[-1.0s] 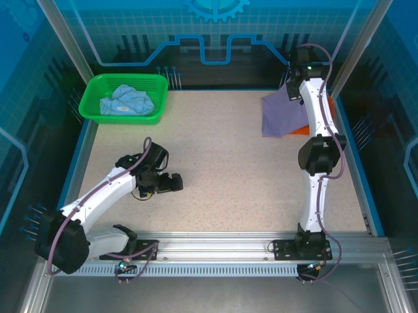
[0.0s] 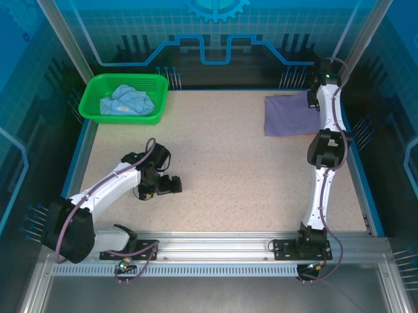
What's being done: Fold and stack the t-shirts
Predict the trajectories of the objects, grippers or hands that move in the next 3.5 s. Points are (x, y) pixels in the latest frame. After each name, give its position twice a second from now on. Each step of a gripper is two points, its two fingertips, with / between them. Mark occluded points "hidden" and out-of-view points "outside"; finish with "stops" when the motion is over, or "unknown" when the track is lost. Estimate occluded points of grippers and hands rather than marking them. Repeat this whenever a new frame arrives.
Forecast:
robot's left gripper: (153, 196)/(176, 192) (154, 197)/(177, 192) (152, 179)/(176, 174) (110, 174)/(136, 167) (108, 169)/(130, 159) (123, 154)/(144, 147) (135, 153)/(157, 152) (131, 146)/(153, 144)
robot's right gripper: (321, 105)/(321, 105) (319, 105)/(341, 106) (285, 86)/(309, 91) (254, 124)/(278, 122) (276, 156)/(300, 156) (271, 146)/(293, 144) (266, 153)/(288, 148) (270, 145)/(292, 141)

